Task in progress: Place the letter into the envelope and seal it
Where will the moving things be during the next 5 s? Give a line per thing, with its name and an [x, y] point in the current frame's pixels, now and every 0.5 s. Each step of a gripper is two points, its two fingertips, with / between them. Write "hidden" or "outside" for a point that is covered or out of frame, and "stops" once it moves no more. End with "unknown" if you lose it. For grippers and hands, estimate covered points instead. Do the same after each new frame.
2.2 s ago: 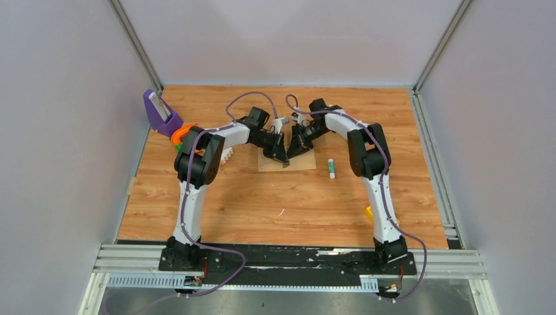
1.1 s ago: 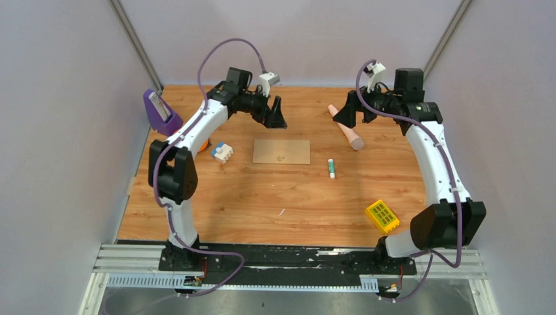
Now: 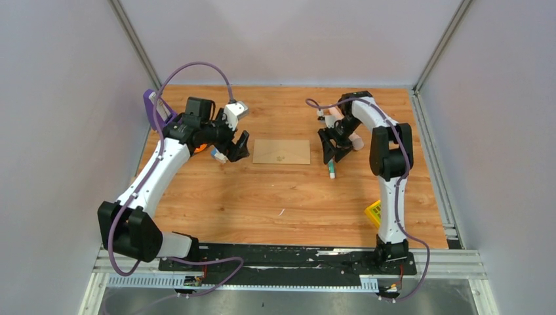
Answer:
green and white glue stick: [331, 169] [331, 169] [330, 166] [320, 133] [315, 129] [315, 133] [315, 133] [315, 135] [315, 139] [301, 137] [297, 144]
robot's left gripper: [234, 138]/[249, 154] [234, 137]/[249, 153] [234, 134]/[249, 150] [252, 99]/[265, 114] [290, 115]/[296, 124] [307, 124]/[309, 133] [316, 135]/[315, 143] [318, 139]/[317, 143] [318, 143]/[317, 145] [301, 142]/[302, 144] [287, 142]/[289, 145]
robot's right gripper: [326, 163]/[336, 162] [326, 166]/[334, 164] [329, 167]/[332, 167] [315, 125]/[317, 124] [313, 128]/[313, 127] [315, 128]/[314, 127] [315, 129]/[314, 128] [315, 130]/[314, 128] [315, 131]/[313, 127] [318, 114]/[321, 114] [305, 134]/[309, 139]

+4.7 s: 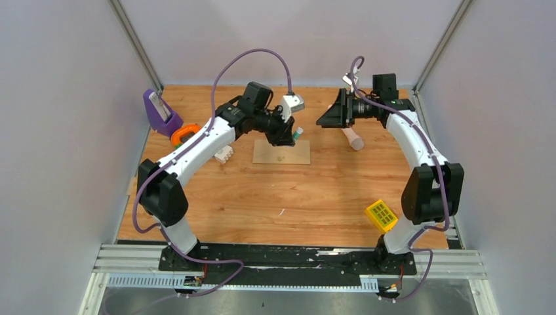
green and white glue stick: [296, 137] [298, 147] [299, 154] [299, 155] [300, 155] [300, 159] [300, 163] [304, 173] [302, 168] [296, 157] [297, 156]
robot's left gripper: [293, 141]/[295, 143] [291, 148]/[292, 151] [291, 157]/[292, 159] [291, 159]/[292, 162] [291, 159]/[292, 162] [293, 161]/[293, 164] [299, 167]/[299, 170] [305, 178]/[304, 179] [300, 170]/[301, 172] [295, 160]/[297, 162] [296, 159]/[297, 161]
robot's right gripper: [317, 122]/[321, 125] [301, 136]/[304, 141] [303, 137]/[306, 143] [297, 146]/[300, 150] [298, 150]/[300, 153] [300, 152]/[301, 153] [304, 154]/[305, 154] [305, 152]/[306, 150] [310, 143]/[314, 141] [300, 151]/[307, 148] [298, 146]/[305, 144]

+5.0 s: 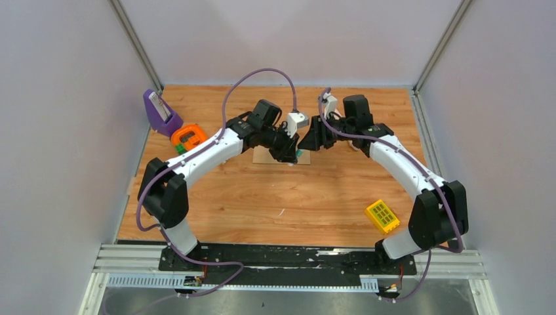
green and white glue stick: [297, 156] [297, 156] [295, 155] [296, 155] [298, 157] [299, 159] [296, 155] [290, 149] stops
robot's left gripper: [295, 159]/[297, 161] [295, 159]/[297, 161] [294, 156]/[296, 158] [295, 158]/[296, 160] [295, 158]/[296, 160] [299, 162]/[300, 163] [301, 169]/[301, 170] [290, 153]/[291, 155] [287, 151]/[289, 153] [288, 153]/[290, 155] [290, 156]/[291, 157]
robot's right gripper: [298, 146]/[305, 144] [299, 146]/[302, 145] [298, 147]/[301, 146] [295, 147]/[300, 146] [295, 147]/[298, 146] [297, 149]/[298, 147] [301, 153]/[301, 143] [296, 142]/[303, 140] [293, 142]/[299, 142] [288, 141]/[292, 141] [289, 142]/[291, 141]

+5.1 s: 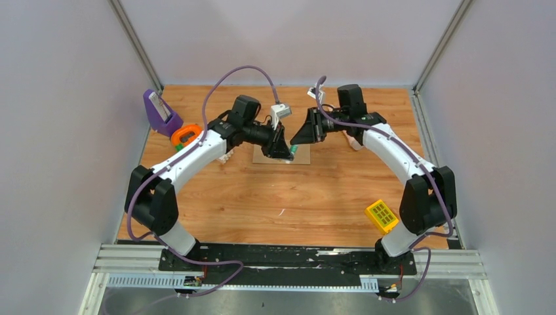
green and white glue stick: [293, 152] [299, 162] [292, 154] [290, 152] [288, 151] [288, 151] [288, 151] [293, 158] [296, 162] [298, 165] [299, 167]
robot's left gripper: [293, 157]/[294, 158] [300, 167]/[299, 168] [292, 158]/[293, 160] [285, 155]/[287, 157] [286, 155]/[287, 157] [286, 156]/[287, 158] [286, 156]/[288, 158] [293, 163]/[294, 164] [298, 168]/[298, 170] stops
robot's right gripper: [291, 141]/[293, 141] [297, 150]/[296, 148] [295, 135]/[300, 133] [289, 145]/[295, 144] [289, 143]/[293, 142] [289, 144]/[292, 144] [288, 145]/[290, 144] [296, 149]/[296, 148] [300, 146]/[300, 141] [301, 152]/[301, 146] [301, 155]/[301, 149]

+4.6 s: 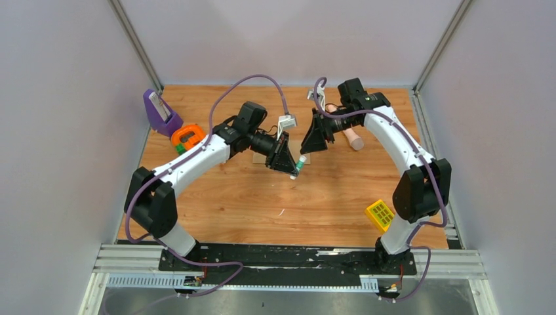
green and white glue stick: [299, 166] [299, 167] [298, 167] [299, 167] [306, 163] [309, 161] [309, 161] [309, 161] [309, 162] [308, 162] [306, 132]
robot's left gripper: [298, 172]/[298, 173] [297, 171]/[298, 173] [297, 171]/[298, 173] [297, 166]/[298, 179] [243, 122]/[258, 136] [216, 140]/[228, 152] [213, 146]/[221, 152] [218, 147]/[225, 152] [219, 149]/[222, 152] [222, 150]/[222, 150] [256, 102]/[256, 102]
robot's right gripper: [301, 152]/[301, 146] [299, 161]/[299, 154] [297, 167]/[297, 163] [298, 166]/[297, 164] [308, 158]/[309, 156] [310, 157]/[311, 155] [310, 159]/[311, 156] [310, 159]/[311, 156] [309, 159]/[311, 156] [309, 159]/[310, 156] [308, 128]/[309, 127]

